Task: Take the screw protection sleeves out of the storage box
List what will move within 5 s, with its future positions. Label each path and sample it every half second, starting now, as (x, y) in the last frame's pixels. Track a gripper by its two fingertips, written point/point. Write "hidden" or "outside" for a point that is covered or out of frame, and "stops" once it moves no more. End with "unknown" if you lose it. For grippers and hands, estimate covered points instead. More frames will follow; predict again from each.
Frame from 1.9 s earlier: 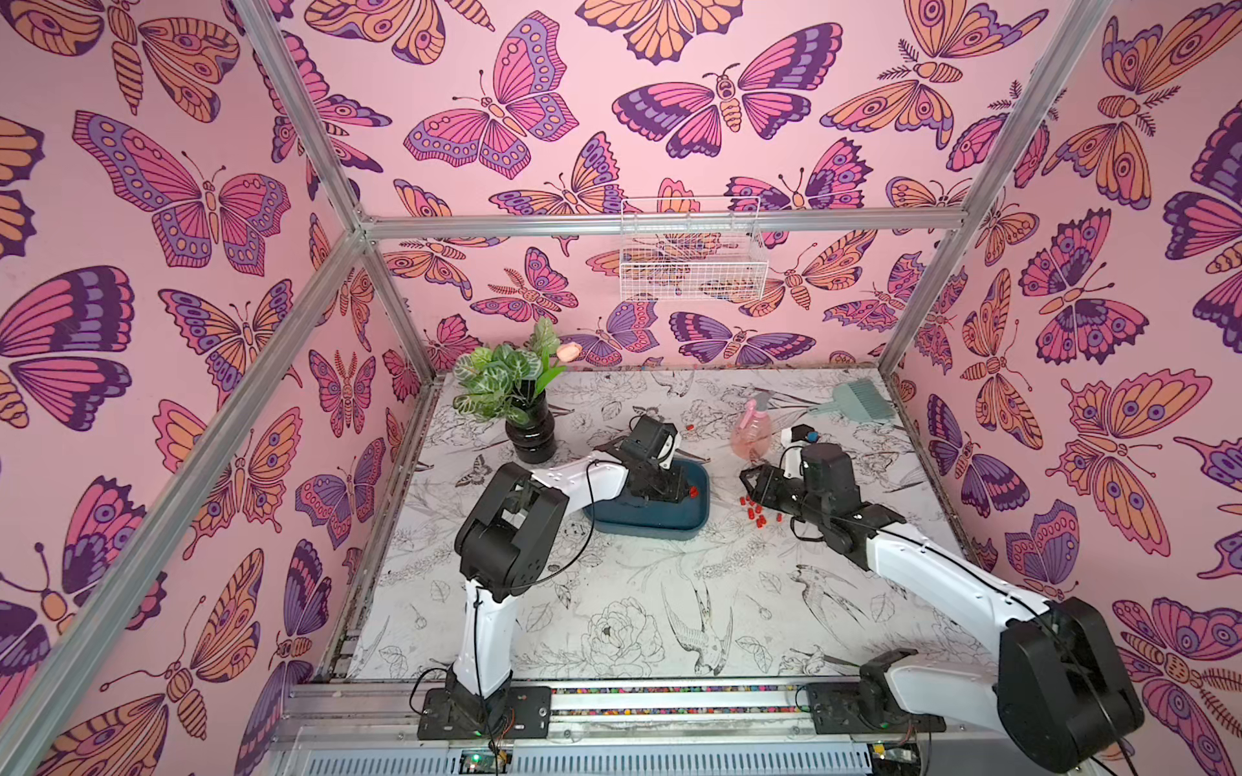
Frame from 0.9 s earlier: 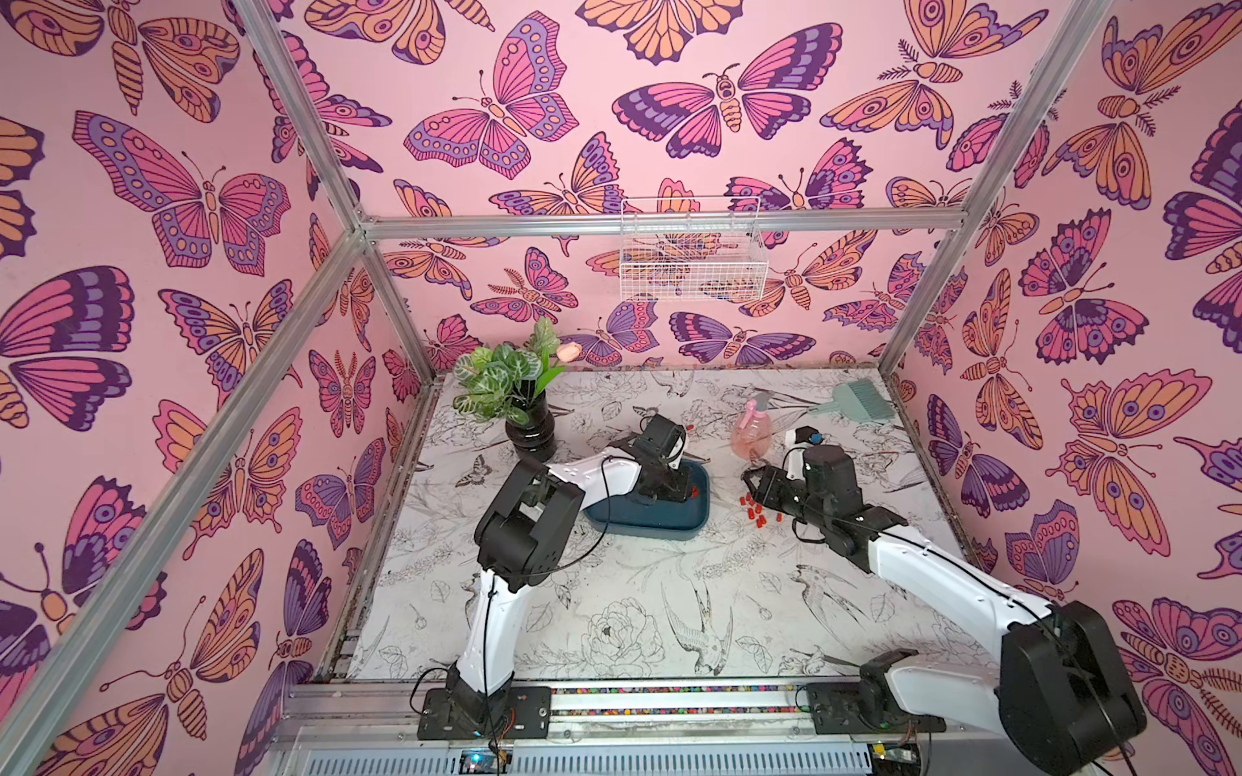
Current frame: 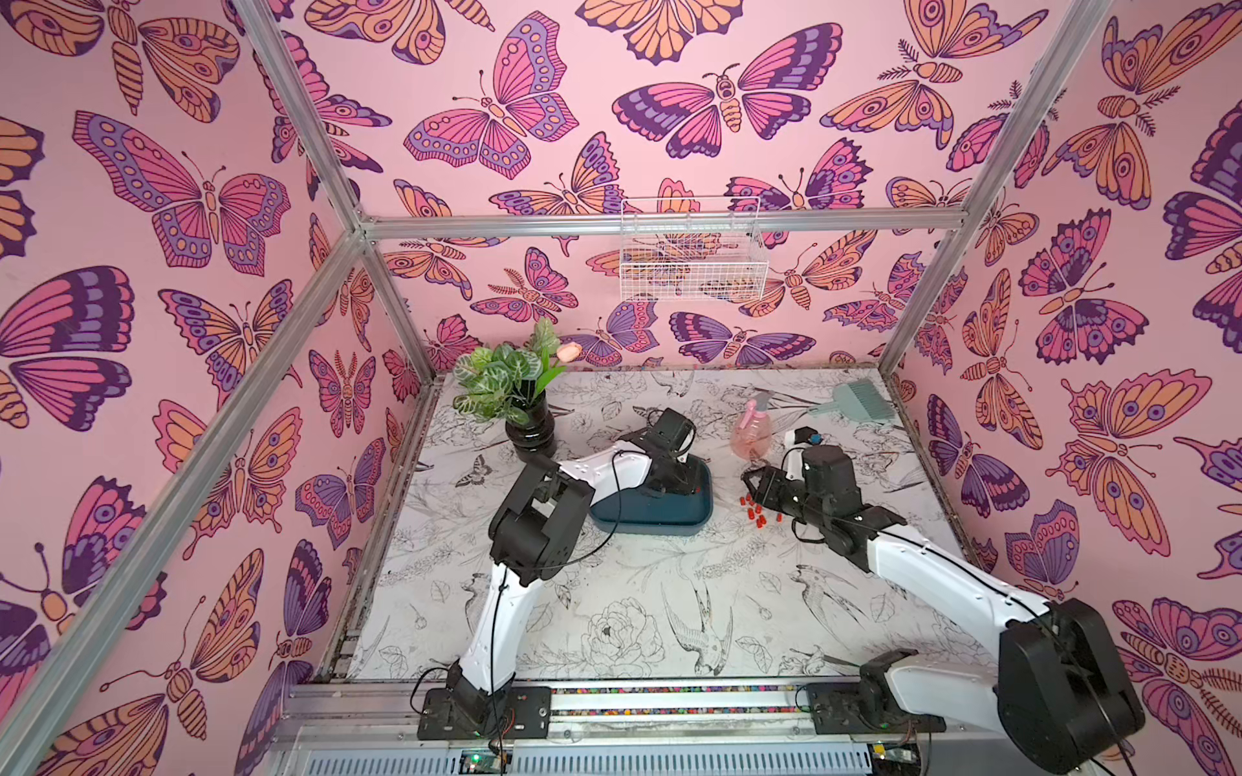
robot's left gripper: (690, 485)/(695, 486) (693, 475)/(696, 475) (686, 478)/(689, 478) (690, 473)/(693, 473) (702, 472)/(706, 473) (725, 468)/(730, 470) (748, 478)/(753, 479) (769, 492)/(775, 494) (763, 503)/(768, 505) stops
robot's right gripper: (745, 476)/(760, 482) (745, 477)/(760, 482) (744, 477)/(760, 482) (751, 475)/(767, 481) (785, 473)/(801, 480) (807, 475)/(823, 483) (813, 479)/(829, 489) stops

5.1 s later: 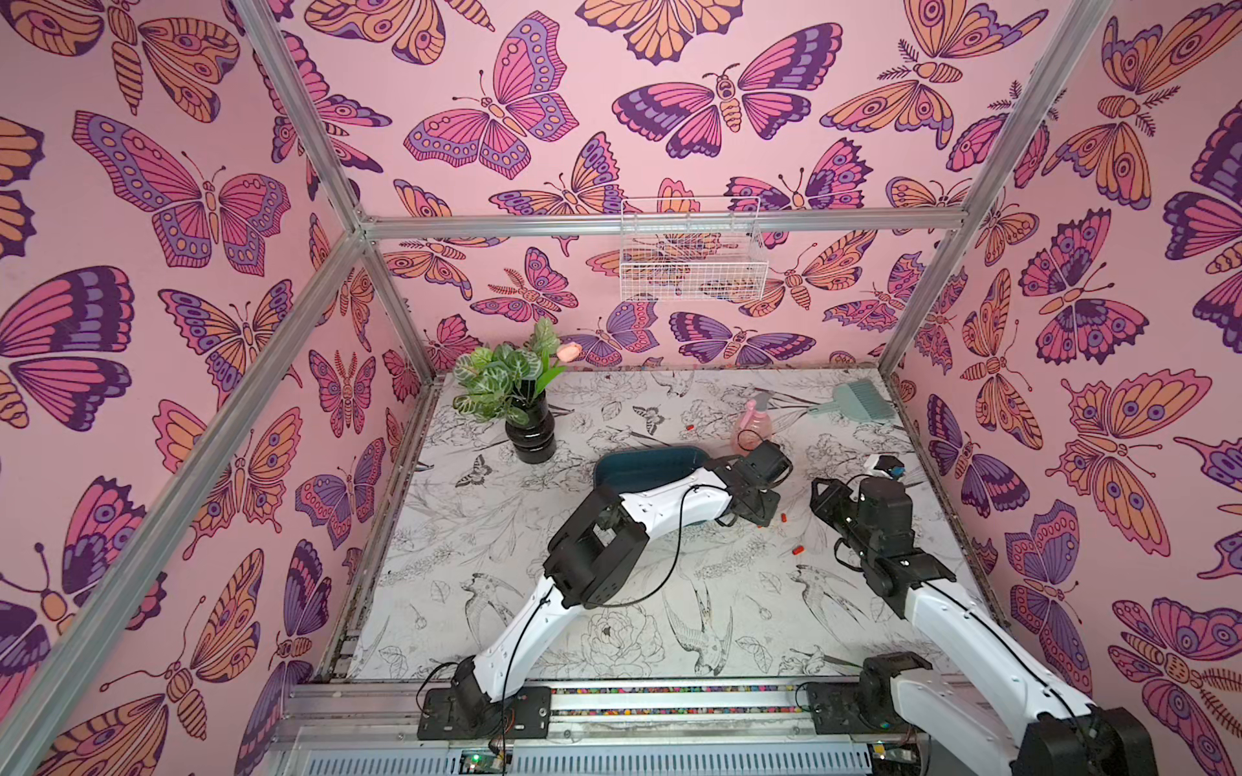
red screw protection sleeve: (798, 551) (817, 574) (829, 594) stops
robot's left gripper: (754, 504)/(766, 509) (750, 488)/(762, 493) (716, 470)/(729, 474) (670, 461)/(682, 462) (658, 465)/(671, 465) (667, 469)/(682, 469) (675, 473)/(690, 473) (681, 475)/(693, 475) (683, 480)/(695, 479) stops
robot's right gripper: (815, 481)/(828, 492) (821, 483)/(836, 494) (814, 497)/(833, 506) (806, 505)/(826, 513) (780, 504)/(799, 509) stops

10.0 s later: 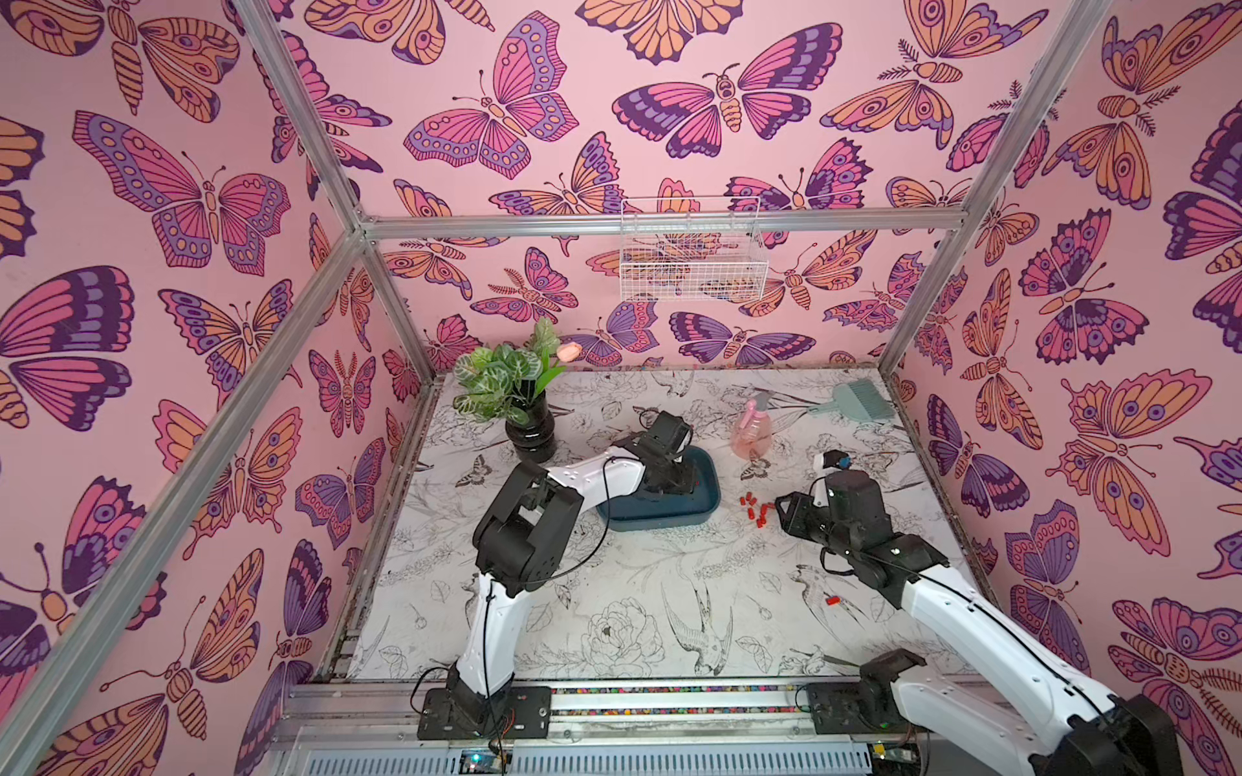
robot's left gripper: (688, 483)/(689, 483) (688, 477)/(700, 478) (681, 483)/(697, 484) (684, 483)/(695, 484) (687, 483)/(689, 484) (693, 478)/(694, 479) (704, 466)/(705, 466) (736, 462)/(738, 462) (752, 481)/(755, 482) (761, 499)/(765, 500) (761, 507)/(765, 508)
robot's right gripper: (776, 502)/(792, 507) (776, 502)/(792, 507) (776, 502)/(792, 507) (776, 502)/(792, 507) (776, 502)/(792, 507) (776, 502)/(792, 507) (777, 502)/(793, 507) (799, 502)/(815, 508) stops

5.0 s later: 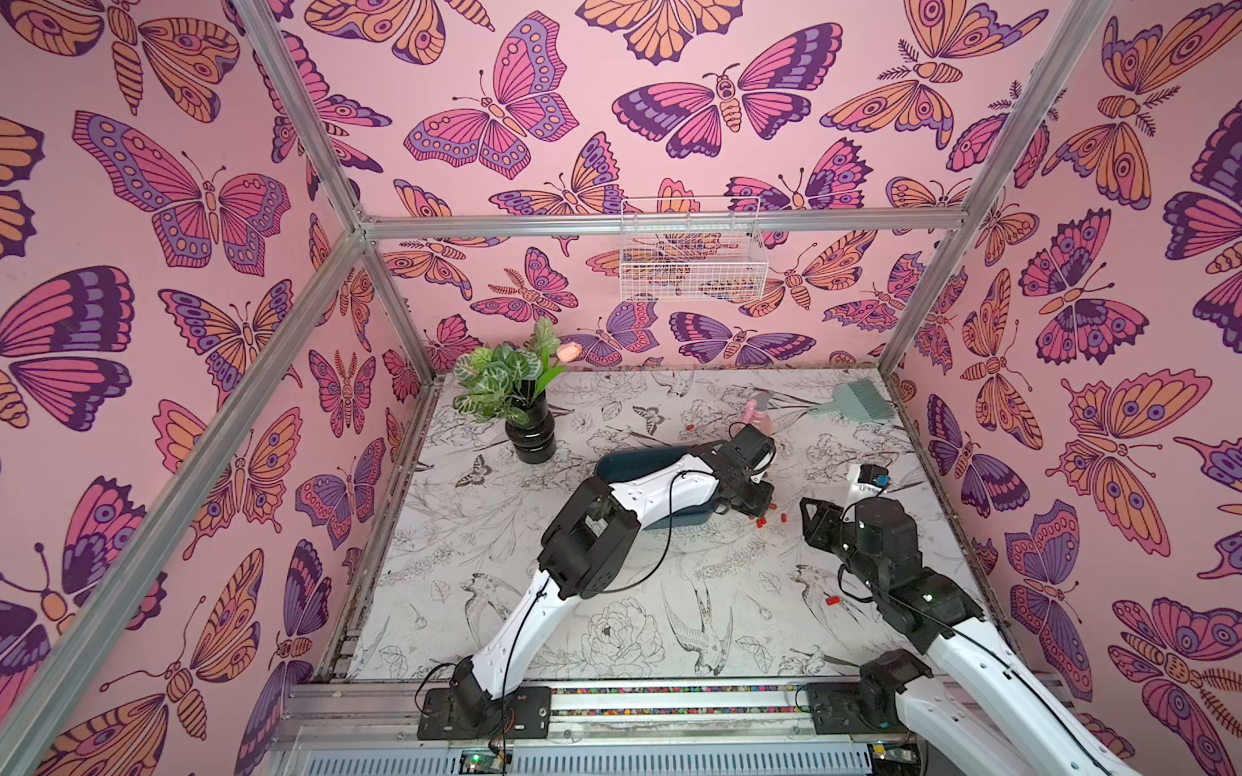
robot's left gripper: (761, 507)/(765, 508) (757, 507)/(768, 511) (755, 503)/(767, 508) (784, 524)/(796, 532) (813, 571)/(825, 580) (829, 582)/(842, 593) (827, 592)/(840, 604) (827, 593)/(839, 604) (831, 593)/(842, 604) stops
robot's right gripper: (801, 501)/(817, 507) (801, 501)/(817, 507) (822, 503)/(843, 510) (851, 517)/(876, 528) (932, 501)/(957, 514) (934, 507)/(958, 520) stops

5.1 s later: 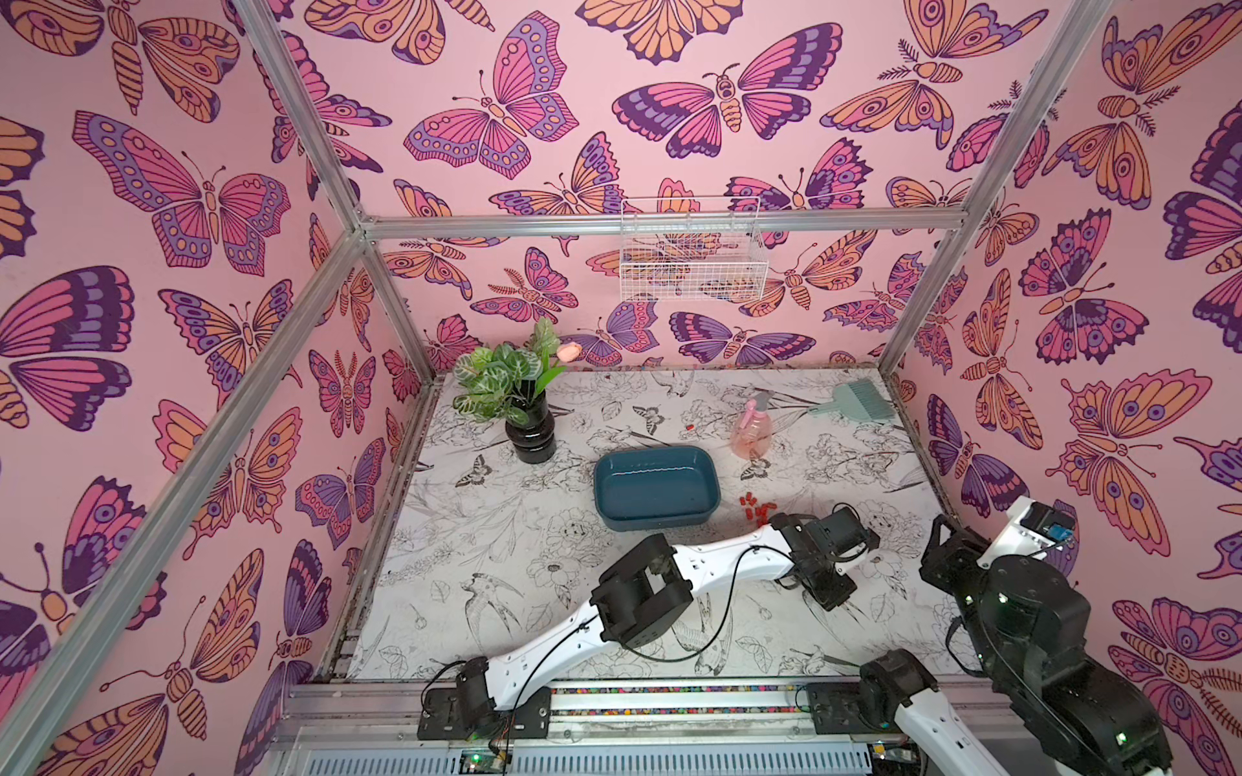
robot's left gripper: (838, 598)/(840, 601) (814, 572)/(816, 574) (761, 523)/(765, 526) (761, 525)/(772, 533) (765, 505)/(779, 515) (692, 477)/(707, 481) (607, 461)/(625, 459) (580, 511)/(601, 507) (589, 503)/(608, 499) (594, 503)/(606, 501) (594, 494)/(600, 493)
robot's right gripper: (935, 516)/(959, 529) (933, 517)/(958, 529) (906, 513)/(930, 525) (894, 516)/(917, 526) (834, 524)/(855, 532) (777, 496)/(794, 501) (757, 479)/(772, 484) stops

